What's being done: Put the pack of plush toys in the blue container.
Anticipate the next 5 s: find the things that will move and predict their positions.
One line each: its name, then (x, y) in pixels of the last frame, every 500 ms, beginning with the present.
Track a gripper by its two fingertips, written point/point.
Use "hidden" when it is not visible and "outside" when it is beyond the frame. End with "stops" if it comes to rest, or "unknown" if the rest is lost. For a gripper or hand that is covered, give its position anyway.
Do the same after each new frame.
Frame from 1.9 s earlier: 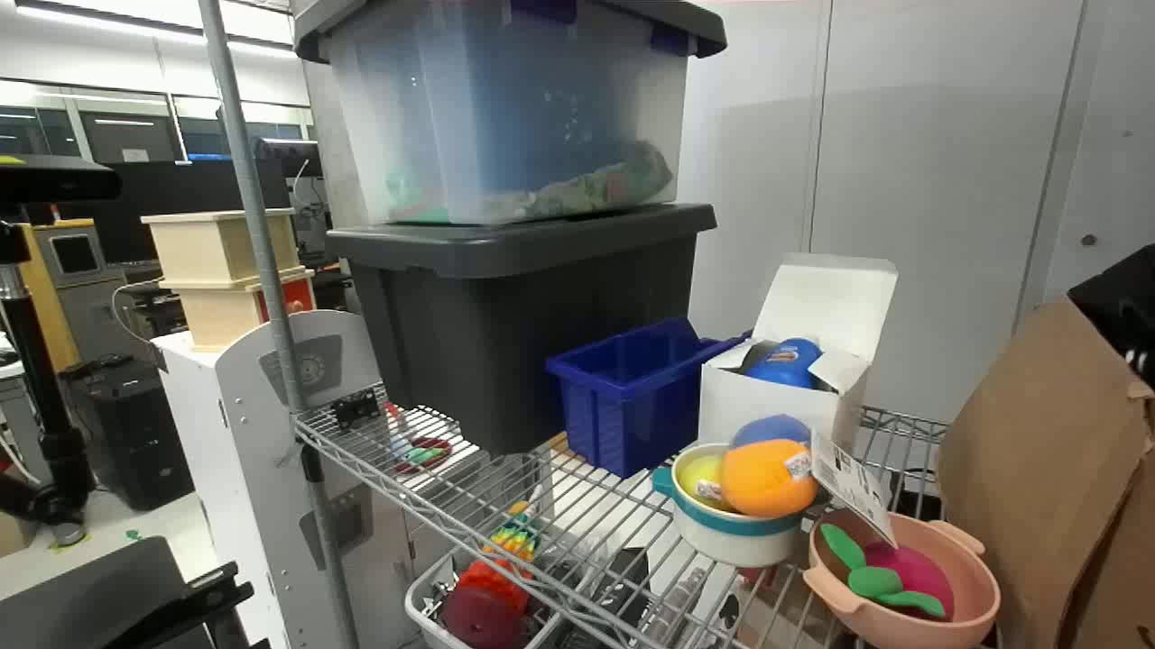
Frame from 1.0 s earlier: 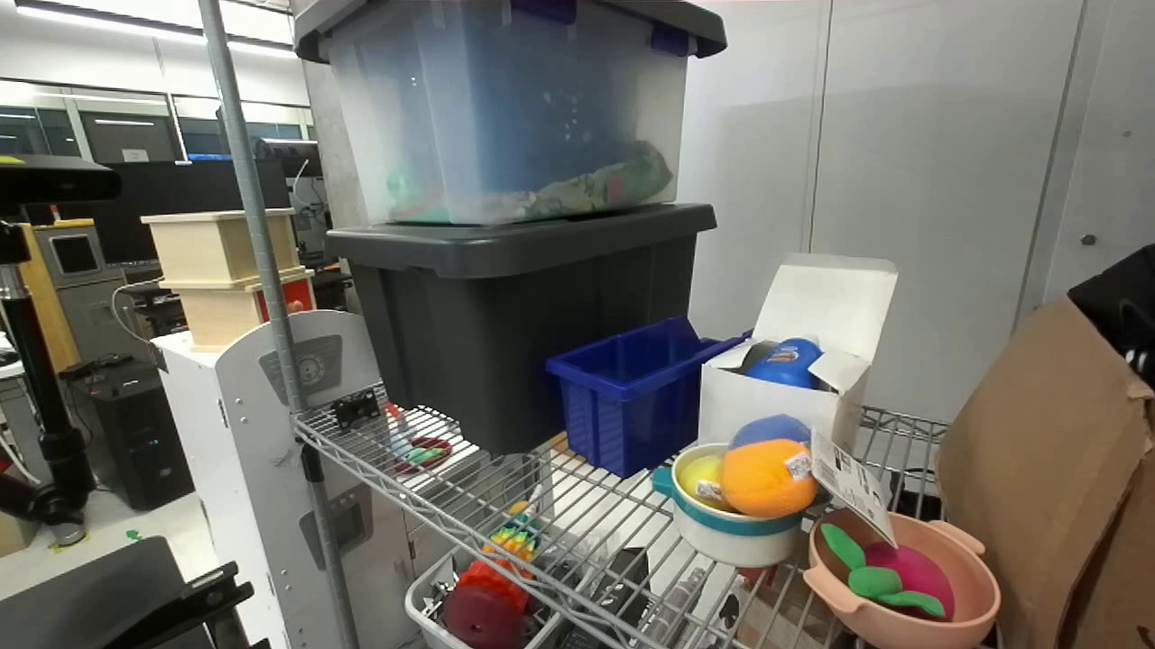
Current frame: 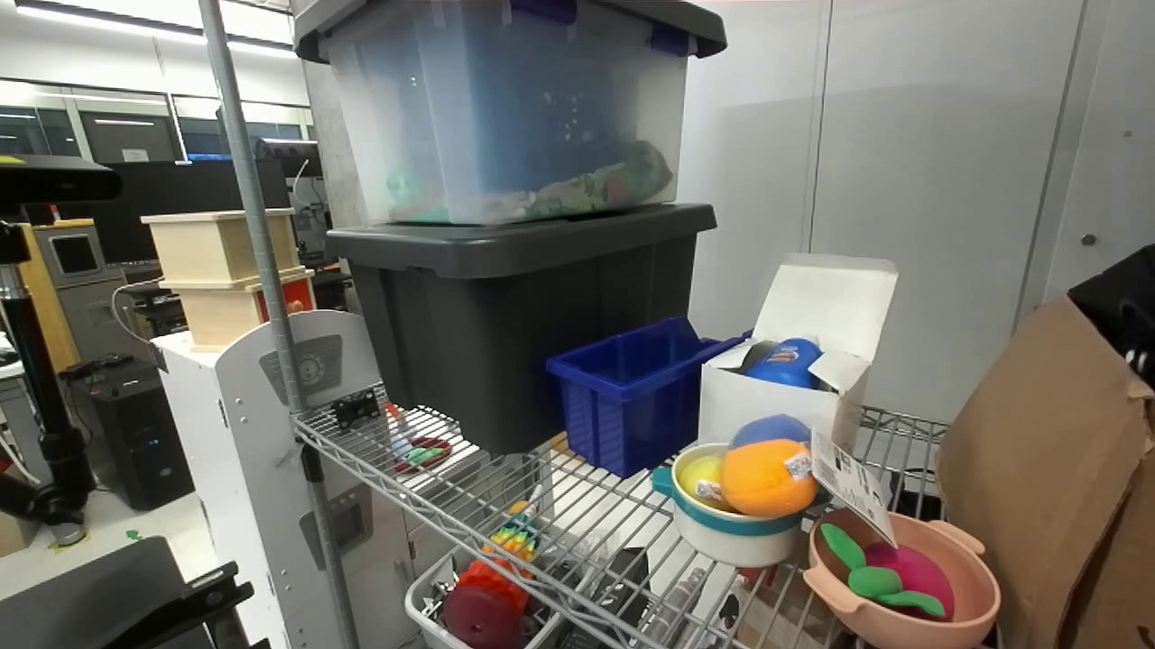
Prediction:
gripper: outside outside outside (244, 183)/(251, 147) (518, 276)/(430, 233) (659, 332)/(541, 284) (722, 369)/(607, 320) (711, 339)/(607, 295) (708, 348)/(604, 302) (669, 354)/(575, 310) (664, 335)/(581, 304)

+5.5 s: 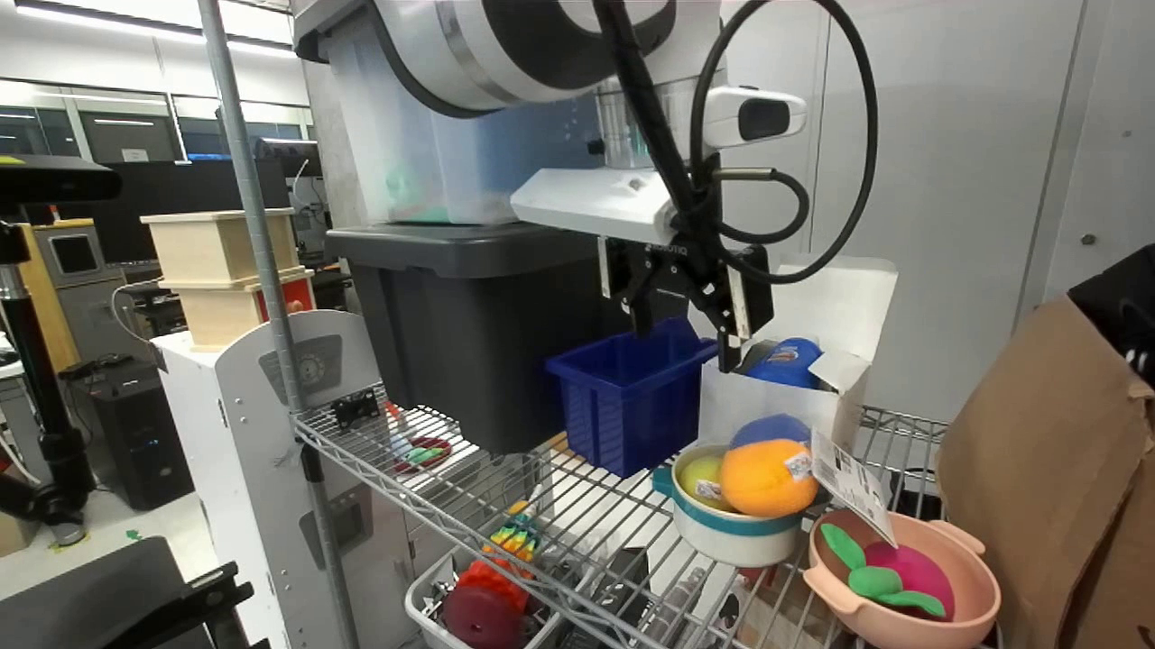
pack of plush balls with tag: (772, 471) (772, 471) (772, 471) (772, 471) (769, 474) (760, 474) (765, 476) (771, 462) (764, 415) (737, 366) (704, 328)
pink toy pot: (901, 584) (901, 584) (901, 584) (901, 584) (901, 584) (875, 567) (880, 569) (892, 583) stops
magenta plush radish with green leaves: (892, 579) (892, 579) (892, 579) (891, 579) (888, 579) (851, 545) (855, 544) (869, 559) (877, 586) stops
gripper: (727, 366)/(647, 339) (820, 390)/(729, 361) (872, 446)/(772, 408) (868, 491)/(766, 448) (838, 486)/(769, 456) (807, 476)/(787, 467) (811, 479)/(799, 473) (820, 468)/(808, 461) (815, 415)/(803, 409) (778, 362)/(767, 357) (739, 321)/(729, 317)

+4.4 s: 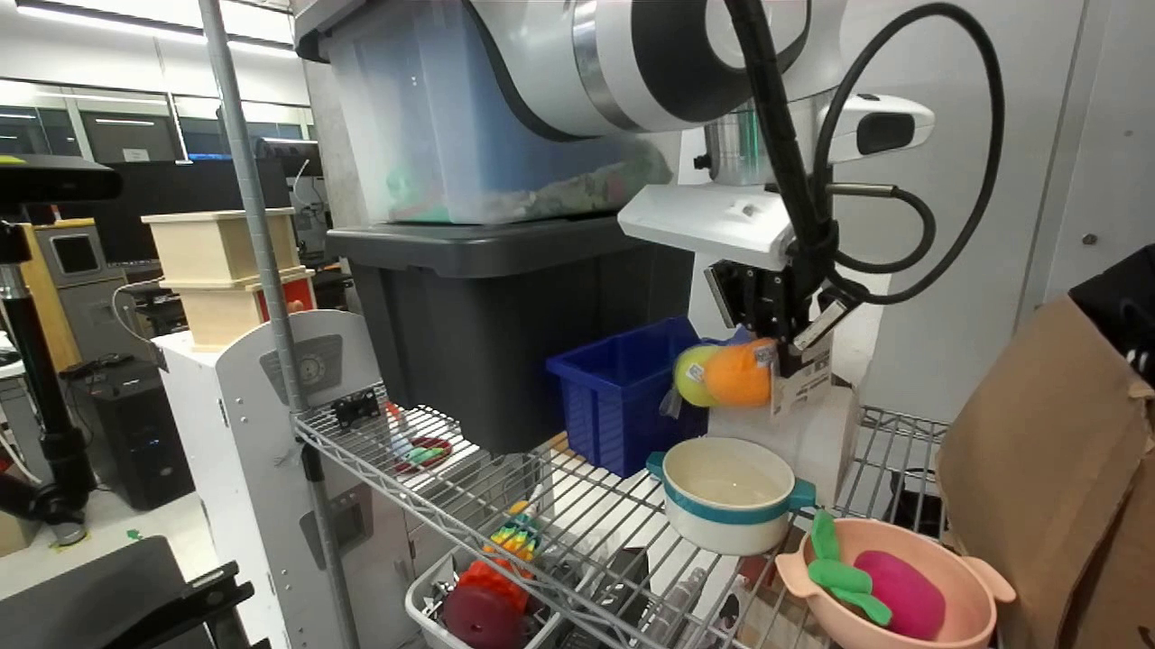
pack of plush balls with tag: (744, 373) (711, 335) (669, 296) (643, 298) (657, 319) (686, 334) (690, 319) (677, 318) (670, 332) (653, 347) (641, 350)
gripper: (788, 372)/(777, 367) (746, 331)/(736, 327) (702, 275)/(693, 272) (668, 293)/(659, 289) (683, 324)/(674, 320) (716, 327)/(708, 324) (719, 309)/(710, 306) (702, 304)/(694, 301) (715, 305)/(684, 294) (752, 300)/(690, 278) (754, 292)/(691, 270)

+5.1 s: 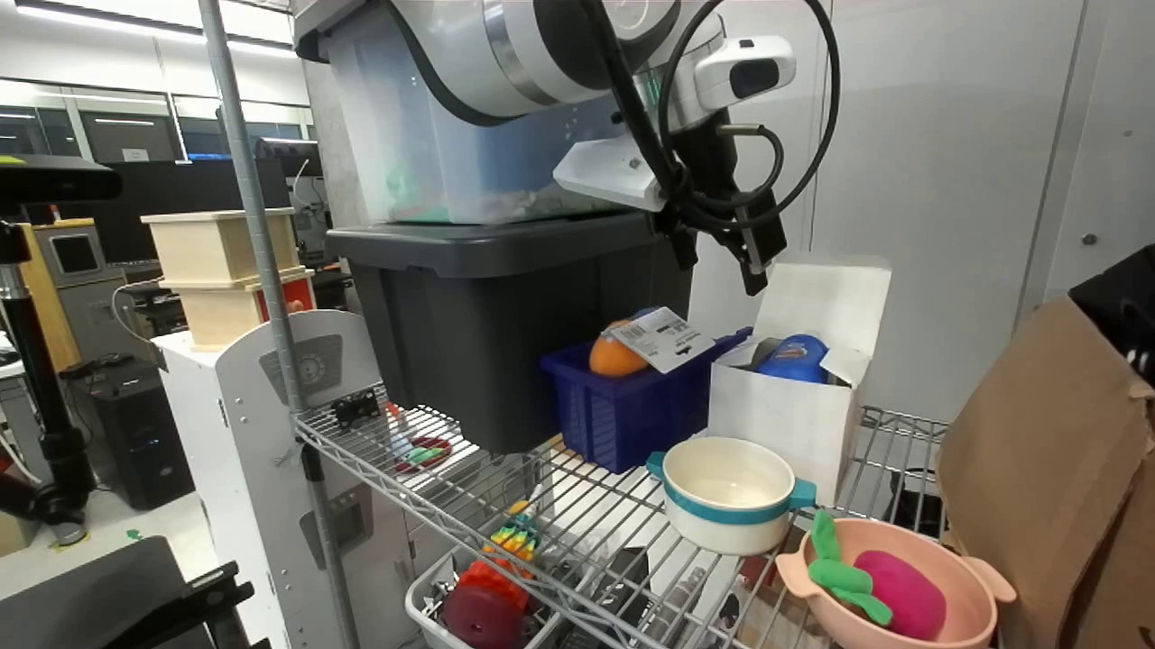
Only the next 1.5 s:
gripper: (754, 289)/(691, 267) (784, 271)/(707, 252) (803, 278)/(685, 262) (606, 340)/(487, 315)

